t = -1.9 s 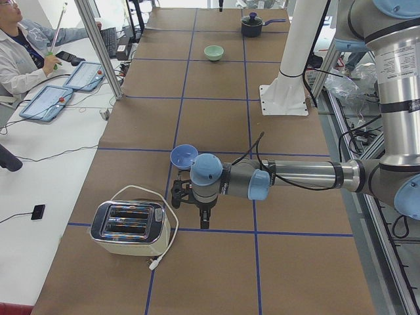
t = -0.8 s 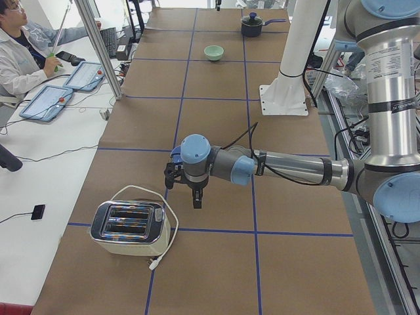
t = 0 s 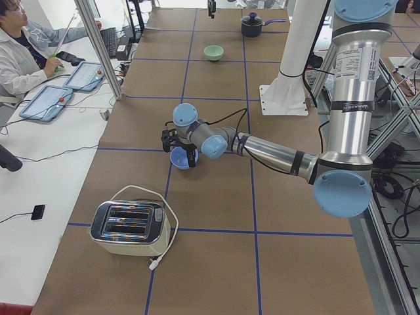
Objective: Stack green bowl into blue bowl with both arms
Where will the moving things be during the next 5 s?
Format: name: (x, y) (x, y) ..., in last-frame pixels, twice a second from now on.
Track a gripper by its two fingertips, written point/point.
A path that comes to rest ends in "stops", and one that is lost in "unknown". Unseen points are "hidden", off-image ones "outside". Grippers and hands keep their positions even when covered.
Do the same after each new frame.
robot's left gripper: (192, 164)/(191, 146) (188, 163)/(187, 146) (185, 171)/(184, 154) (186, 171)/(186, 156) (186, 172)/(186, 159) (186, 171)/(186, 161) (186, 171)/(186, 161) (186, 170)/(186, 163) (186, 166)/(186, 166) (186, 161)/(186, 161) (186, 159)/(186, 159)
robot's right gripper: (213, 20)/(210, 17) (208, 32)/(206, 29) (207, 41)/(204, 37) (208, 46)/(205, 42) (209, 50)/(206, 46) (209, 51)/(206, 46) (210, 52)/(206, 47) (212, 54)/(208, 49) (212, 56)/(208, 51) stops

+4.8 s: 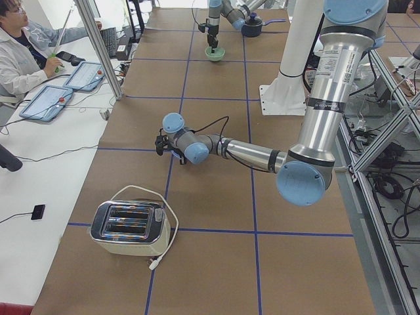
blue bowl: (184, 149) (184, 148) (184, 147) (184, 138) (184, 123) (184, 107) (190, 100) (197, 96) (201, 94) stops
green bowl: (215, 54) (216, 54) (216, 54) (213, 53) (209, 51) (204, 49) (201, 52) (198, 57) (197, 61) (198, 63) (198, 68)
robot's left gripper: (186, 160)/(186, 159) (186, 159)/(186, 158) (185, 158)/(185, 158) (184, 152)/(184, 151) (183, 133)/(183, 132) (189, 115)/(189, 114) (196, 106)/(196, 105) (204, 103)/(204, 103) (207, 101)/(206, 101) (208, 101)/(208, 100) (207, 103)/(205, 96)
robot's right gripper: (213, 54)/(210, 52) (212, 54)/(211, 52) (212, 53)/(212, 53) (211, 52)/(211, 51) (208, 49)/(207, 49) (202, 48)/(202, 48) (197, 49)/(196, 48) (197, 55)/(197, 55) (197, 59)/(197, 59) (198, 61)/(198, 61) (197, 65)/(197, 64)

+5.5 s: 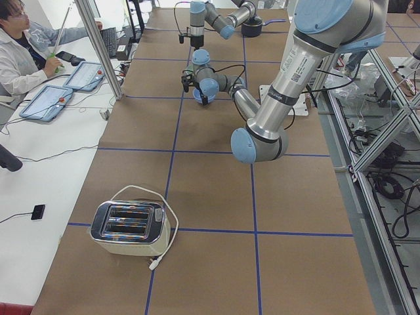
green bowl: (198, 73) hidden hidden hidden hidden hidden hidden hidden hidden (204, 92) (204, 92)
robot's left gripper: (205, 104)/(202, 92) (200, 108)/(198, 95) (200, 109)/(198, 96) (200, 109)/(198, 96) (200, 111)/(198, 98) (200, 111)/(198, 98) (200, 111)/(198, 98) (199, 111)/(197, 98) (195, 120)/(195, 106) (191, 141)/(193, 125) (189, 169)/(194, 152)
robot's right gripper: (197, 69)/(196, 69) (198, 74)/(198, 74) (201, 80)/(201, 80) (202, 82)/(202, 82) (201, 84)/(201, 84) (201, 86)/(200, 86) (201, 87)/(200, 83) (199, 80)/(197, 74) (193, 60)/(192, 54) (195, 46)/(195, 40) (202, 30)/(202, 24)

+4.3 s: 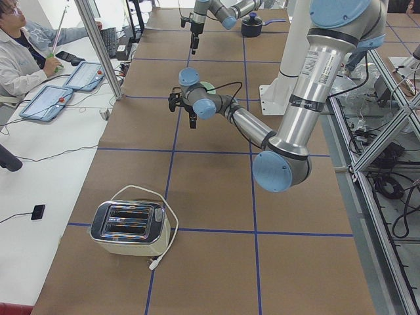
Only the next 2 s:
robot's left gripper: (193, 130)/(194, 116) (189, 155)/(193, 138) (191, 186)/(197, 167) (193, 218)/(197, 197) (193, 228)/(197, 205)
robot's right gripper: (193, 54)/(192, 48) (199, 37)/(199, 32) (206, 24)/(206, 19) (211, 17)/(211, 11) (209, 4)/outside

